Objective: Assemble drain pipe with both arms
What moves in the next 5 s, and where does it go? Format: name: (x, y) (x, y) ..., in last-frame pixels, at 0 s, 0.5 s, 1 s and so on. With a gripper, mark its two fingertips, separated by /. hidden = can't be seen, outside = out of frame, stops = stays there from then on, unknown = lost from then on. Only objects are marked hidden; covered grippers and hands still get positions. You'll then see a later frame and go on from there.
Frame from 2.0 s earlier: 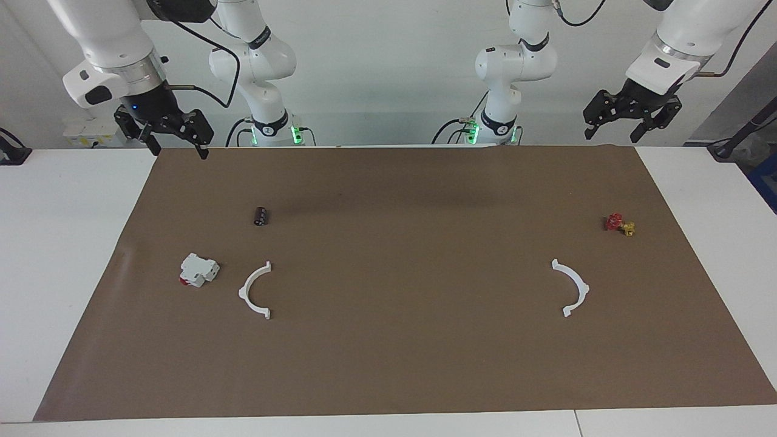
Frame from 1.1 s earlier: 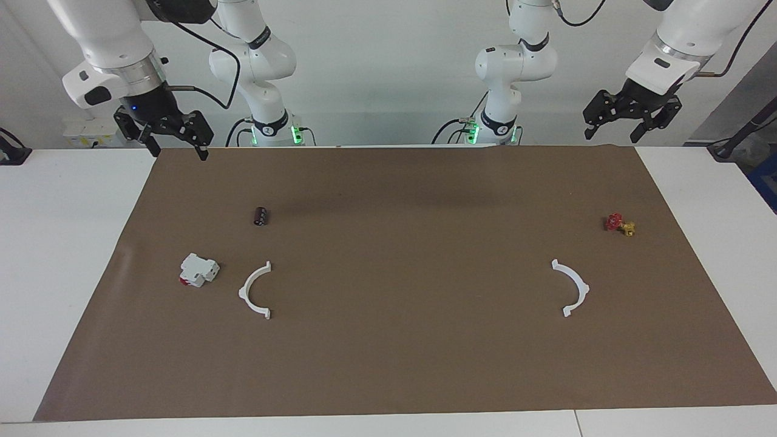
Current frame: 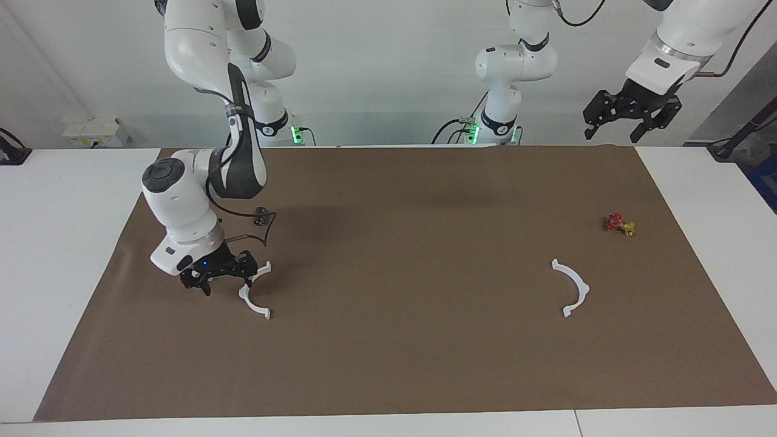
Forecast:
white half-ring pipe clamp: (254, 290) (254, 290) (254, 290) (266, 284) (324, 272) (364, 264) (378, 262) stops
robot's left gripper: (591, 135)/(634, 138) (591, 135)/(634, 138) (591, 135)/(634, 138) (591, 135)/(634, 138) (591, 135)/(634, 138) (591, 135)/(634, 138) (591, 135)/(634, 138) (592, 136)/(635, 139) (597, 159)/(637, 160) (592, 200)/(629, 200) (582, 251)/(617, 251)
robot's right gripper: (217, 297)/(253, 288) (234, 302)/(260, 293) (242, 301)/(249, 299) (250, 299)/(257, 295) (310, 284)/(317, 281) (361, 269)/(368, 267) (366, 272)/(373, 270) (371, 270)/(377, 267) (371, 272)/(377, 270) (370, 272)/(378, 269) (361, 273)/(388, 264)

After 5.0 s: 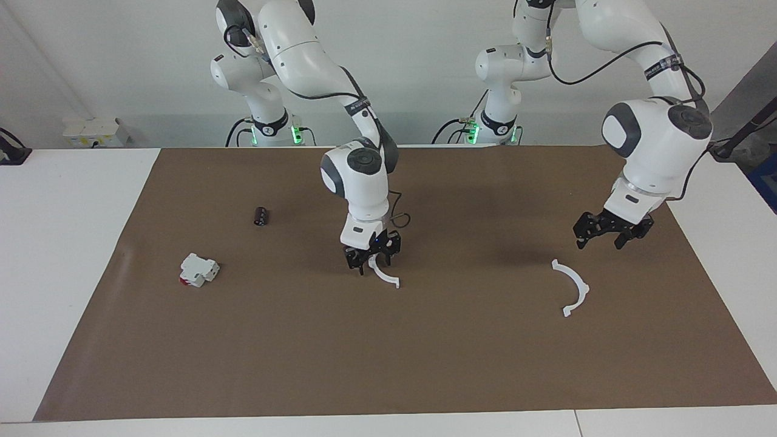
white half-ring pipe clamp: (572, 288) (572, 288) (572, 288) (572, 288) (573, 289) (564, 293) (525, 292) (457, 278) (430, 270) (415, 264) (412, 262)
robot's left gripper: (582, 250)/(617, 250) (571, 284)/(604, 283) (571, 291)/(603, 290) (574, 293)/(603, 292) (583, 295)/(590, 294) (571, 298)/(578, 298) (522, 298)/(530, 299) (461, 285)/(468, 288) (429, 273)/(436, 275) (422, 269)/(429, 270) (418, 267)/(426, 268)
robot's right gripper: (361, 273)/(388, 264) (323, 266)/(361, 260) (242, 241)/(283, 242) (188, 170)/(230, 175) (164, 164)/(206, 167) (166, 162)/(209, 165) (167, 159)/(211, 161) stops

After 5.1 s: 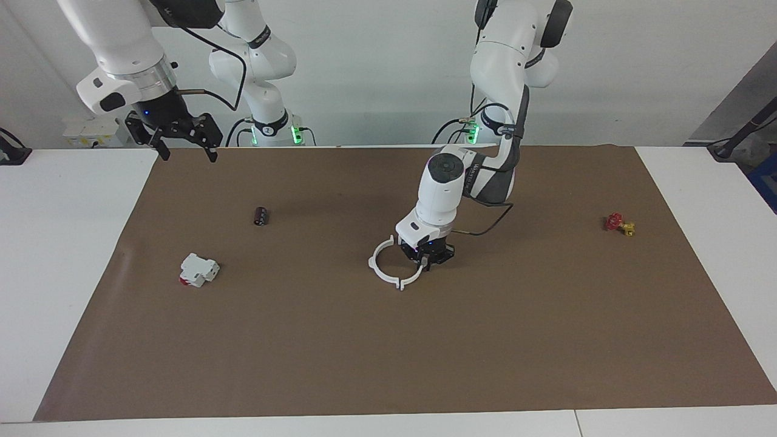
robot's left gripper: (417, 266)/(424, 267) (416, 266)/(423, 267) (416, 266)/(423, 267) (416, 266)/(423, 267) (416, 266)/(423, 267) (416, 266)/(422, 267) (415, 266)/(422, 267) (411, 265)/(427, 267) (405, 263)/(434, 266) (418, 257)/(452, 259) (493, 240)/(530, 243)

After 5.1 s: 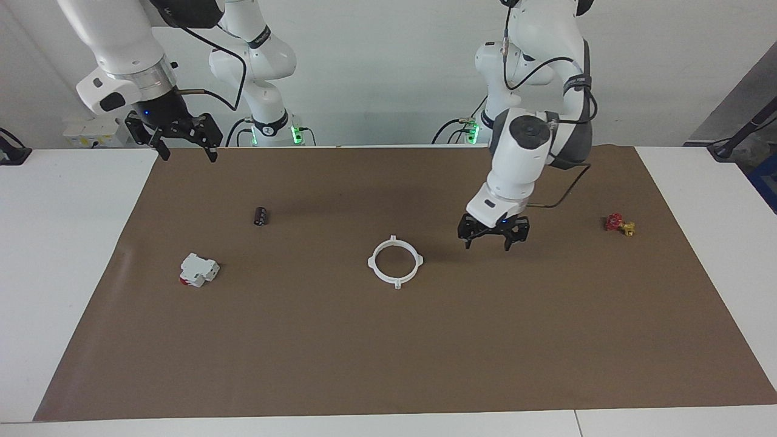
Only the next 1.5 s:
robot's left gripper: (501, 237)/(538, 240) (558, 216)/(598, 218) (595, 182)/(639, 183) (598, 160)/(643, 160)

